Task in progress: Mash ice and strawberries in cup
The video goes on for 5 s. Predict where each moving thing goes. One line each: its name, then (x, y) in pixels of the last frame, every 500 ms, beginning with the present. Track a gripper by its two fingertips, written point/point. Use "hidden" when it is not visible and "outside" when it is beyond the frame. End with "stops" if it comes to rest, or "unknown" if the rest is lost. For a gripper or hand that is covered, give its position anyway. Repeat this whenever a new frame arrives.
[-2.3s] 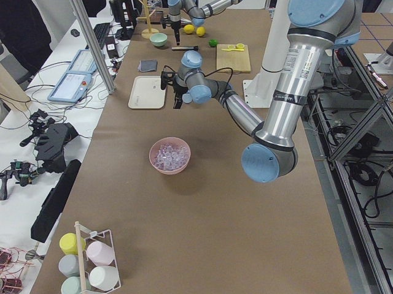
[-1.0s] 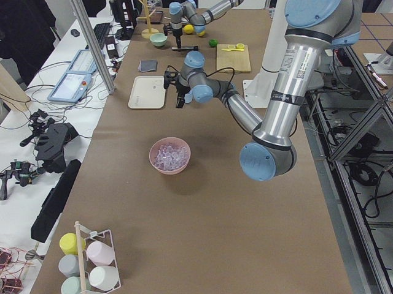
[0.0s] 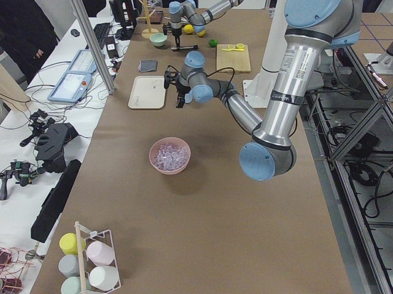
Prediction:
steel muddler with black tip: (184, 48) (180, 43) (176, 37) (171, 32) (177, 44) (182, 57) (178, 63) (177, 68) (179, 70) (181, 71) (182, 73)
robot's left gripper: (178, 107)/(178, 94) (177, 108)/(178, 94) (175, 107)/(175, 93) (172, 112)/(172, 99) (170, 136)/(166, 122) (172, 155)/(166, 141) (174, 159)/(167, 146) (174, 162)/(167, 149) (174, 165)/(166, 152) stops
robot's right gripper: (179, 49)/(178, 47) (173, 43)/(172, 41) (165, 31)/(164, 29) (164, 31)/(163, 30) (170, 47)/(168, 46) (176, 52)/(174, 51) (171, 58)/(169, 57) (170, 61)/(168, 59) (170, 60)/(168, 58) (178, 65)/(175, 63) (179, 66)/(177, 65)

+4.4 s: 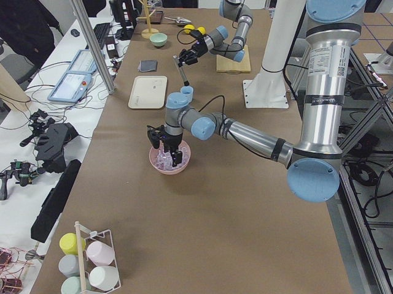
steel muddler with black tip: (181, 71) (182, 72) (183, 74) (182, 75) (181, 76) (181, 77) (182, 80) (183, 83) (181, 79) (179, 72) (179, 75)
robot's right gripper: (177, 64)/(174, 62) (179, 66)/(177, 64) (179, 68)/(176, 66) (178, 68)/(176, 66) (176, 68)/(174, 66) (177, 72)/(174, 70) (178, 76)/(175, 73) (178, 77)/(176, 75) (177, 72)/(175, 70) (172, 63)/(170, 61) (172, 65)/(170, 63)

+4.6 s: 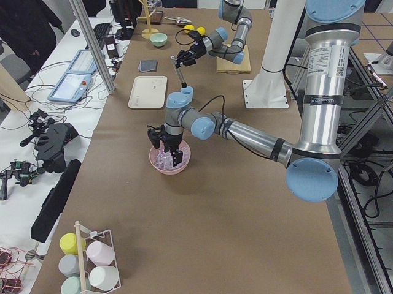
steel muddler with black tip: (179, 72) (179, 75) (180, 79) (181, 82) (179, 78) (174, 66) (171, 52) (168, 39) (169, 29) (177, 29) (182, 35)
robot's left gripper: (174, 165)/(167, 152) (174, 164)/(166, 151) (174, 164)/(166, 152) (174, 164)/(166, 152) (173, 165)/(166, 152) (173, 164)/(165, 151) (171, 156)/(165, 142) (169, 131)/(165, 117) (168, 121)/(168, 107) stops
robot's right gripper: (172, 63)/(170, 61) (173, 66)/(170, 64) (175, 71)/(173, 69) (176, 75)/(174, 73) (176, 75)/(174, 73) (169, 60)/(167, 58) (159, 45)/(157, 43) (154, 34)/(154, 32) (161, 27)/(161, 25) (171, 30)/(171, 28) (180, 37)/(180, 35)

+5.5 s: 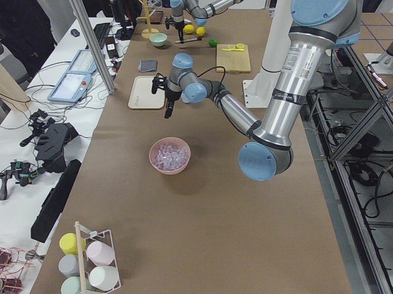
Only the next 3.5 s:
robot's left gripper: (166, 118)/(168, 105) (166, 118)/(168, 105) (167, 117)/(169, 105) (162, 116)/(166, 104) (150, 122)/(155, 109) (135, 148)/(143, 133) (141, 191)/(149, 172) (159, 214)/(164, 192)
robot's right gripper: (183, 43)/(183, 41) (183, 44)/(183, 42) (183, 45)/(183, 39) (180, 32)/(180, 25) (191, 9)/(190, 3) (198, 4)/outside stops

